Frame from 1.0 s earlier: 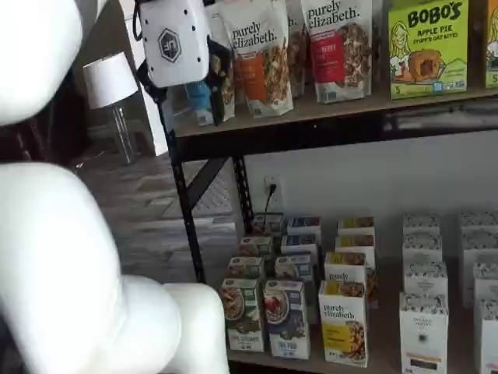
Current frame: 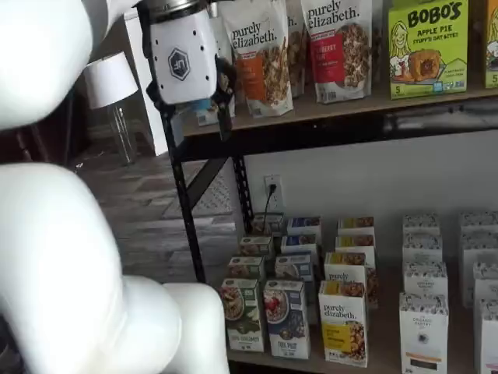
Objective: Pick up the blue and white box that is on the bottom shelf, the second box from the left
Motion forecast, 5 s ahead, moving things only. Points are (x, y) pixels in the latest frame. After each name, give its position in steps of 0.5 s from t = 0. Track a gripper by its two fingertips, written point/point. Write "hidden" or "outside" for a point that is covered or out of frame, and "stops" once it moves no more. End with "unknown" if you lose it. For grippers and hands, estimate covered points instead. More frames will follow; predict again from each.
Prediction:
gripper: (180, 139)/(224, 134) (192, 162)/(233, 157) (199, 184)/(239, 181) (203, 212)/(241, 210) (208, 232)/(245, 231) (213, 248)/(249, 248) (218, 261)/(252, 262) (223, 272)/(256, 273) (229, 278)/(261, 278) (230, 275)/(261, 275) (235, 276)/(265, 275)

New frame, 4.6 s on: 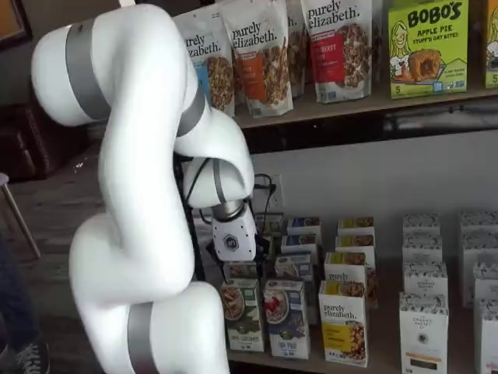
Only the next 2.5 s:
gripper: (230, 275)/(261, 275) (236, 278)/(266, 277) (244, 285)/(273, 284) (251, 287)/(280, 287) (257, 286)/(286, 286) (259, 287)/(287, 287)

